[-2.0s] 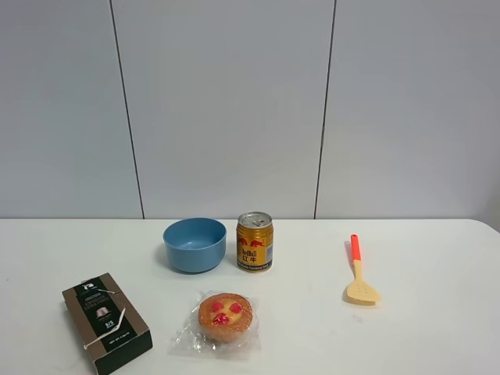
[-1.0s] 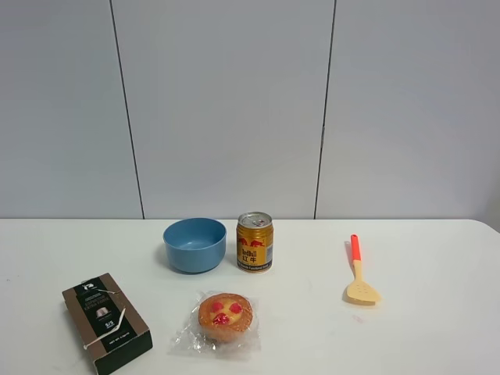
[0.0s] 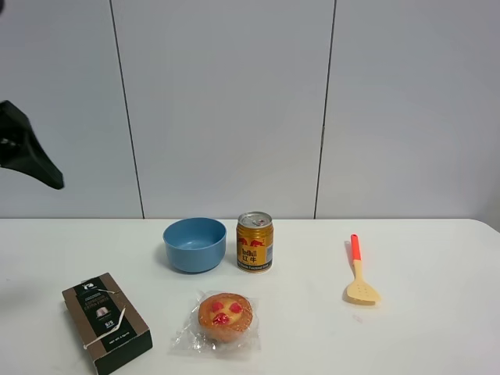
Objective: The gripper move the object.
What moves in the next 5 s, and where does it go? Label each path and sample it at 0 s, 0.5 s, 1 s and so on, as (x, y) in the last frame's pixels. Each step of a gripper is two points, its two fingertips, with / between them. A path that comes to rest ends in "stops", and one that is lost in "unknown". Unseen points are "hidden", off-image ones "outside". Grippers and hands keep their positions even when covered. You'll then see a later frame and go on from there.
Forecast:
brown and black coffee capsule box: (107, 323) (107, 323) (107, 323) (107, 323) (107, 323) (107, 323) (106, 323) (105, 323) (96, 324) (110, 286) (201, 214)
black robot gripper: (0, 215)/(61, 184) (40, 288)/(125, 253) (36, 306)/(122, 273) (37, 314)/(125, 284) (48, 311)/(132, 273) (51, 319)/(133, 275) (52, 330)/(132, 290) (56, 340)/(132, 303) (68, 337)/(122, 315) (83, 285)/(140, 280) (178, 213)/(236, 201)

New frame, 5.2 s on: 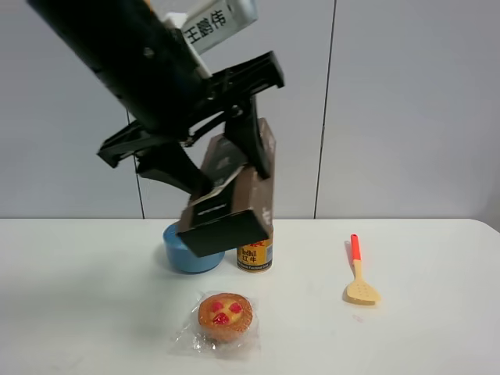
brown and black coffee capsule box: (230, 191) (300, 263) (313, 321) (321, 327) stops
black robot gripper: (208, 190)/(266, 175) (272, 265)/(329, 250) (285, 324)/(340, 311) (294, 330)/(347, 318) (295, 332)/(348, 320) (293, 320)/(354, 308) (288, 300)/(368, 286) (280, 179)/(362, 189) (164, 90)/(236, 118) (35, 70)/(105, 105) outside

